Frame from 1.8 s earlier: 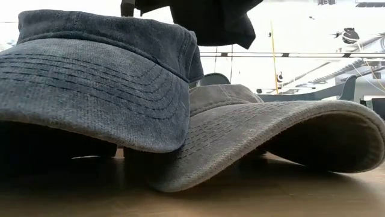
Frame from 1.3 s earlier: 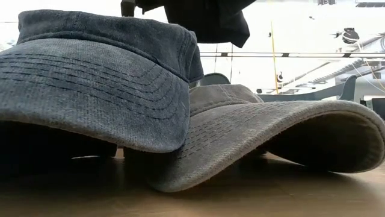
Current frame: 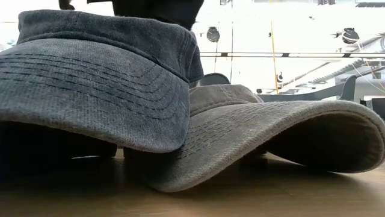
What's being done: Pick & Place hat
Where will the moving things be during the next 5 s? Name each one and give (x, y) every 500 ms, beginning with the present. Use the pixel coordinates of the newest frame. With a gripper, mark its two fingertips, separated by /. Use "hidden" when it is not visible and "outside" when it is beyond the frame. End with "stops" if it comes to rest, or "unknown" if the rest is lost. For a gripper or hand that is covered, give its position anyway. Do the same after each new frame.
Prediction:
black cap: (158, 12) (150, 66) hidden hidden hidden hidden hidden hidden hidden hidden hidden
teal plastic rack: (278, 112) (278, 112) (278, 112) (278, 112) (278, 112) (278, 112) (277, 111) (275, 110) (278, 108) (282, 107) (284, 105)
left gripper: (131, 2)/(134, 0) (144, 37)/(149, 23) (108, 63)/(141, 47) (99, 69)/(129, 54) (92, 54)/(129, 38) (105, 33)/(125, 27) outside outside outside outside outside
right gripper: outside outside outside outside outside outside (236, 12)/(239, 14) (196, 68)/(202, 75) (189, 65)/(195, 71) (182, 63)/(188, 68) (168, 48)/(174, 53)

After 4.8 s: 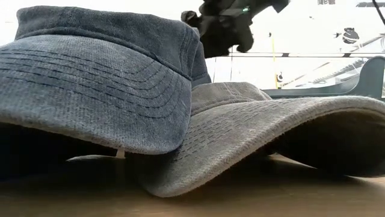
right gripper: (177, 61)/(183, 66) (170, 64)/(176, 69) (168, 73)/(174, 77) (164, 58)/(170, 62) (161, 39)/(167, 43) (158, 35)/(163, 39) (158, 50)/(163, 54) (153, 39)/(158, 43) (154, 62)/(159, 66) (157, 58)/(162, 62) (155, 61)/(160, 65)

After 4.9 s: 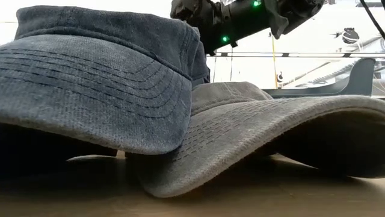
teal plastic rack: (279, 105) (282, 105) (285, 104) (288, 104) (291, 103) stops
right gripper: (153, 60)/(158, 64) (159, 63)/(164, 67) (169, 53)/(173, 58) (187, 33)/(188, 39) (205, 13)/(204, 21) (227, 6)/(226, 13) (249, 3)/(248, 8) (267, 1)/(266, 4) (267, 1)/(266, 4) stops

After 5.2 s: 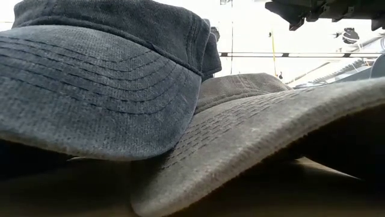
left gripper: outside outside outside outside outside outside outside outside outside (93, 42)/(156, 45) (99, 50)/(153, 52)
right gripper: (265, 4)/(265, 7) (265, 5)/(265, 8) (265, 5)/(265, 8) (265, 5)/(265, 8) (275, 11)/(274, 15) (286, 19)/(285, 22) (293, 24)/(292, 28) stops

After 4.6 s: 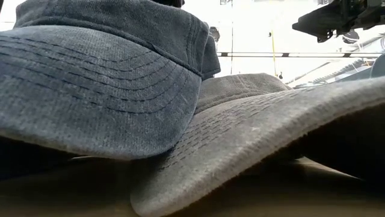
blue denim cap: (101, 78) (101, 78) (101, 78) (102, 76) (111, 54) (132, 12) (153, 6) (156, 26) (153, 26) (122, 9) (105, 28)
left gripper: (93, 42)/(156, 45) (101, 52)/(153, 54) (113, 59)/(142, 60) (121, 42)/(131, 43) (120, 24)/(129, 24) outside outside outside outside outside outside

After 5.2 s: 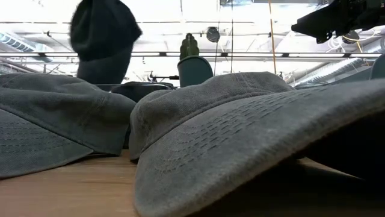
blue denim cap: (104, 46) (90, 48) (108, 51) (125, 55) (139, 61) (138, 74) (136, 74) (138, 87) (140, 90) (142, 92) (143, 94)
left gripper: outside (92, 10)/(99, 10) (113, 14)/(120, 14) (127, 24)/(134, 24) (138, 37)/(145, 37) (133, 63)/(140, 65) (127, 65)/(134, 67) (125, 89)/(132, 91) (128, 92)/(135, 93) (131, 95)/(138, 95) (132, 96)/(140, 96)

